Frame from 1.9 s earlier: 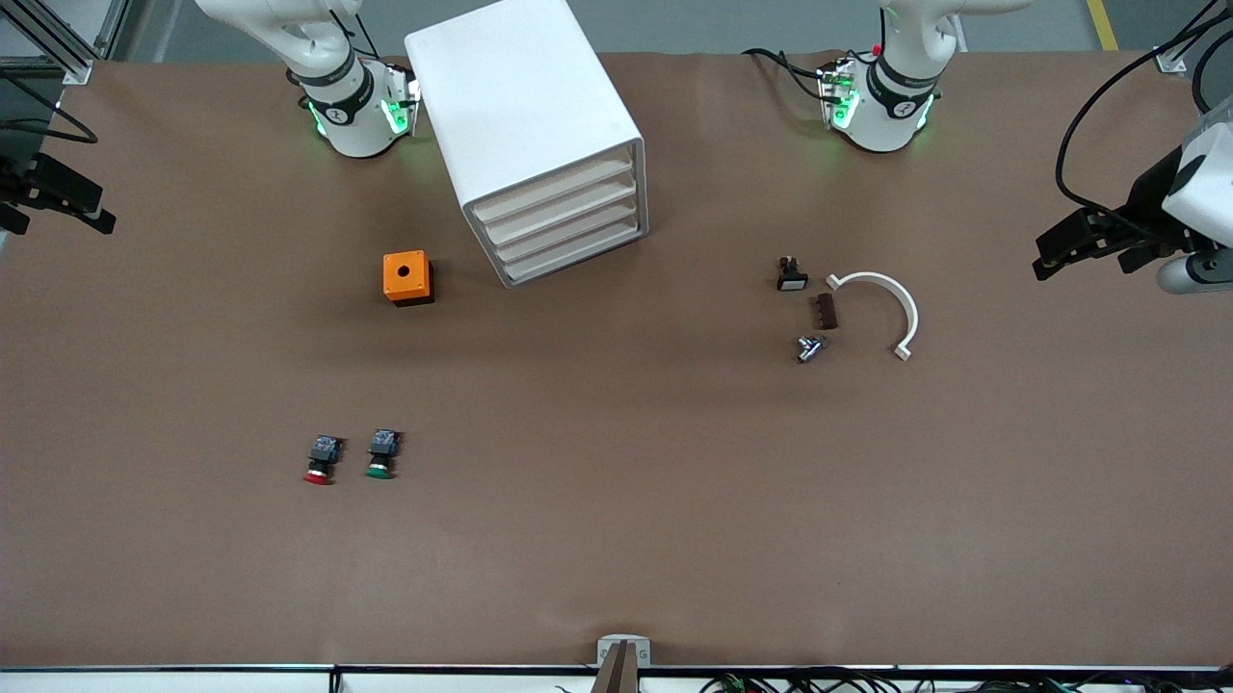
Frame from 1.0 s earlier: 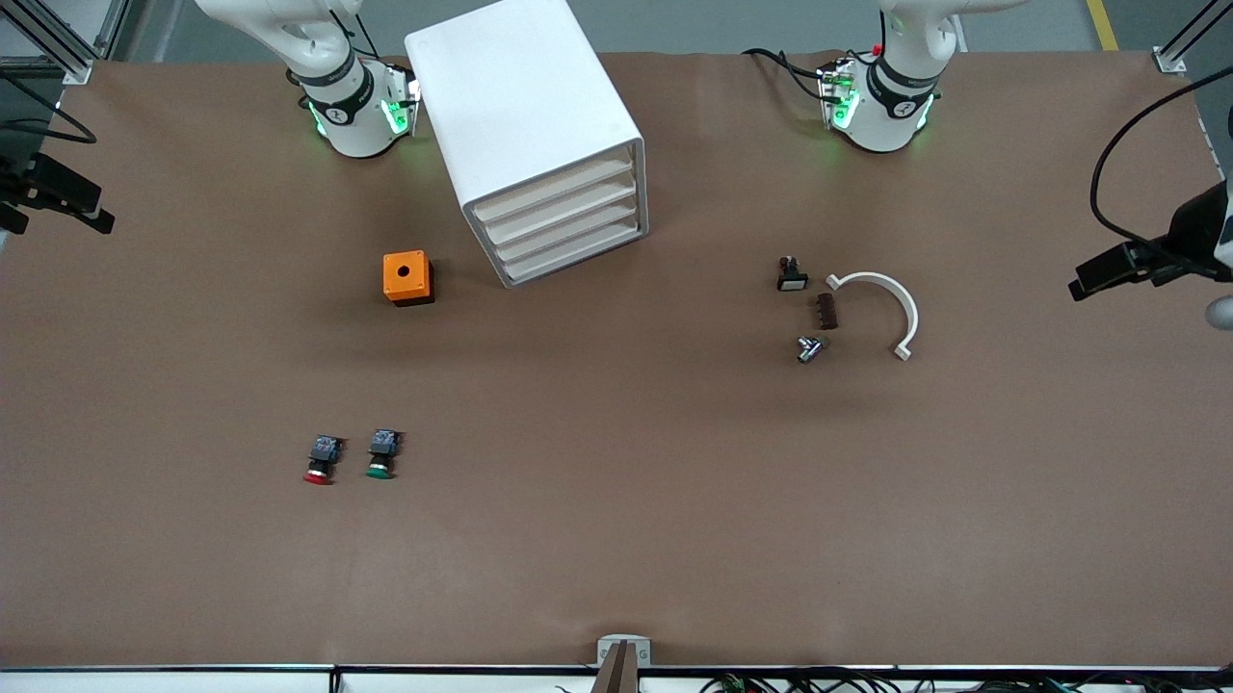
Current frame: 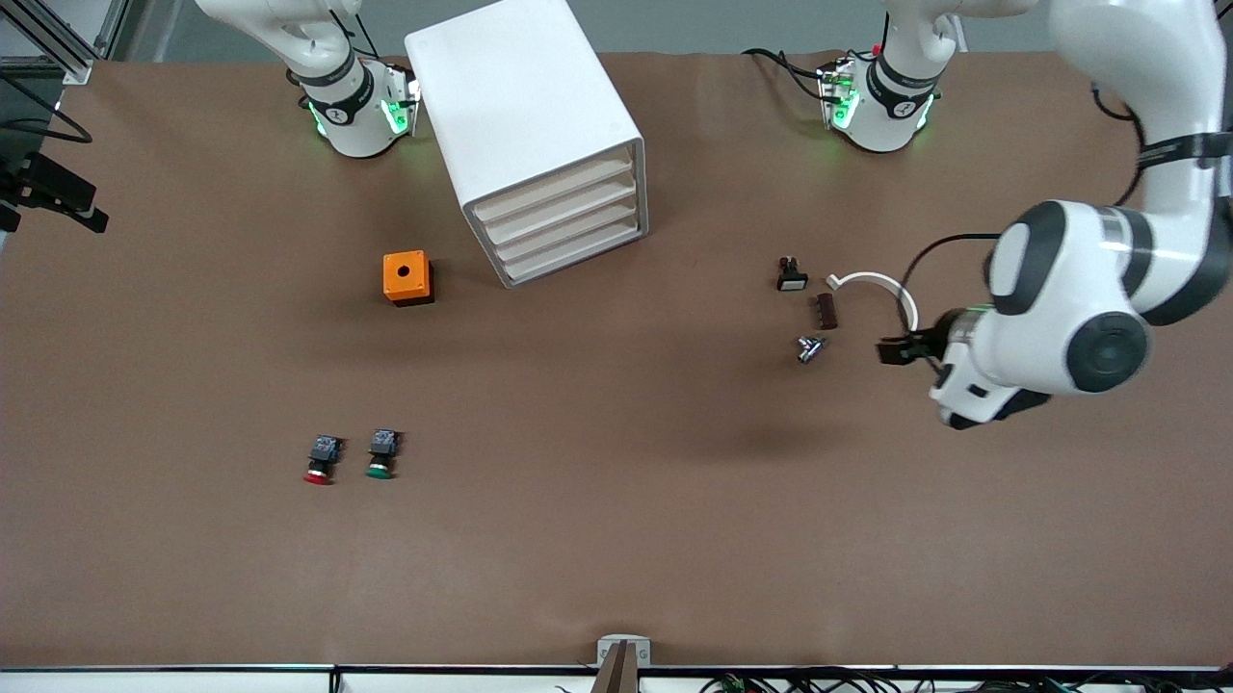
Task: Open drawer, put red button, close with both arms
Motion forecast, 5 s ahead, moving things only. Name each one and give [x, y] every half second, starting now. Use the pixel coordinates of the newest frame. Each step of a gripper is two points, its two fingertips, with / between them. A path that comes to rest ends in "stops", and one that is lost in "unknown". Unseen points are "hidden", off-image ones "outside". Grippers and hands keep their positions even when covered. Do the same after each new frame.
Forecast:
red push button: [322, 458] [322, 458] [322, 458] [322, 458] [322, 458] [322, 458] [322, 460] [322, 463] [324, 457] [325, 407] [442, 318]
white drawer: [543, 175] [543, 175] [543, 175] [543, 175] [543, 175] [543, 175] [545, 180] [548, 186] [566, 222] [574, 237] [574, 237]
robot's left gripper: [886, 343]/[944, 324] [763, 321]/[799, 273] [671, 300]/[682, 247] [623, 265]/[625, 221] [602, 226]/[603, 193] [592, 190]/[592, 174] [592, 184]/[592, 180] [599, 200]/[599, 197] [619, 236]/[619, 233] [628, 259]/[629, 243] [629, 296]/[648, 252]
robot's right gripper: [20, 225]/[103, 226] [18, 225]/[101, 226] [74, 296]/[148, 298] [128, 357]/[194, 359] [232, 417]/[288, 423] [283, 449]/[334, 457] [298, 452]/[346, 462] [316, 450]/[348, 458] [321, 442]/[342, 447] [330, 386]/[352, 398] [454, 291]/[473, 308]

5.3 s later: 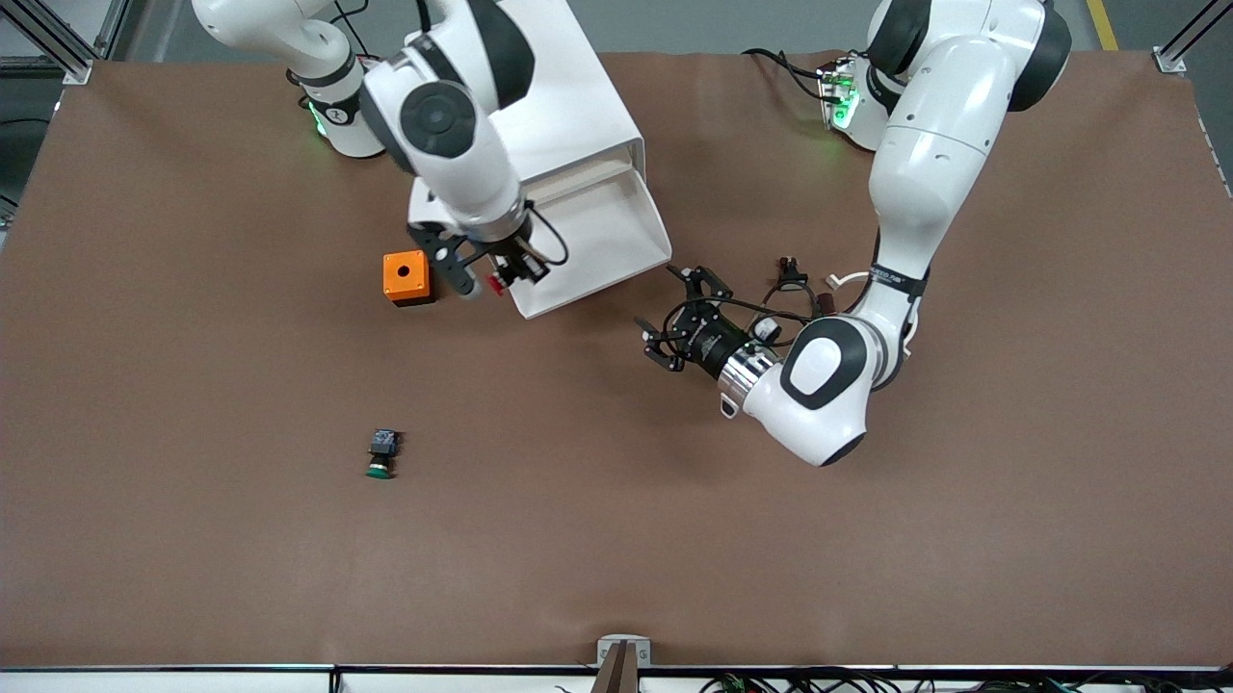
red push button: [503, 271] [562, 240] [600, 239] [607, 239] [609, 239] [609, 239] hidden hidden hidden hidden hidden
white drawer: [574, 237] [574, 237] [574, 237] [574, 237] [574, 237] [574, 237] [566, 222] [556, 201] [548, 185] [543, 175] [543, 175]
robot's left gripper: [638, 316]/[669, 268] [659, 352]/[697, 310] [654, 376]/[699, 341] [652, 397]/[699, 366] [641, 389]/[689, 360] [604, 350]/[654, 328] [577, 314]/[626, 295] [561, 281]/[609, 263] [548, 261]/[595, 240] [540, 244]/[583, 218] [539, 244]/[582, 218]
robot's right gripper: [519, 255]/[536, 274] [576, 226]/[589, 245] [611, 228]/[623, 246] [619, 225]/[630, 243] [594, 212]/[624, 254] [494, 242]/[541, 281] [350, 274]/[411, 298] [191, 291]/[259, 297] [63, 276]/[135, 275] [43, 275]/[117, 277] [55, 254]/[133, 256]

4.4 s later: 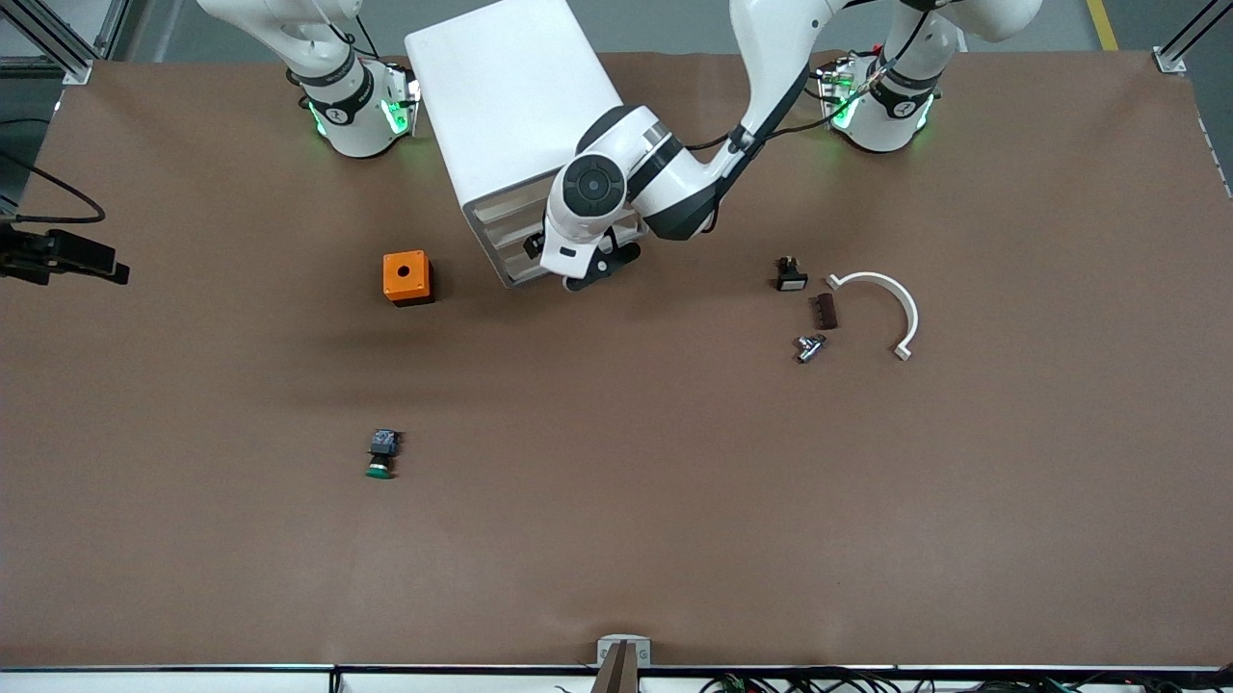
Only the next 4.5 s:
robot's left gripper: [541, 246]/[585, 221] [539, 244]/[582, 218] [541, 264]/[585, 236] [654, 316]/[703, 280] [832, 290]/[888, 260] [936, 287]/[1003, 271] [1023, 254]/[1092, 247] [1030, 249]/[1101, 242] [1048, 250]/[1123, 242] [1053, 246]/[1129, 239]
robot's right gripper: [50, 277]/[124, 276] [57, 257]/[132, 259] [46, 243]/[128, 242] [41, 230]/[123, 229] [32, 230]/[114, 230] [19, 222]/[101, 221] stops

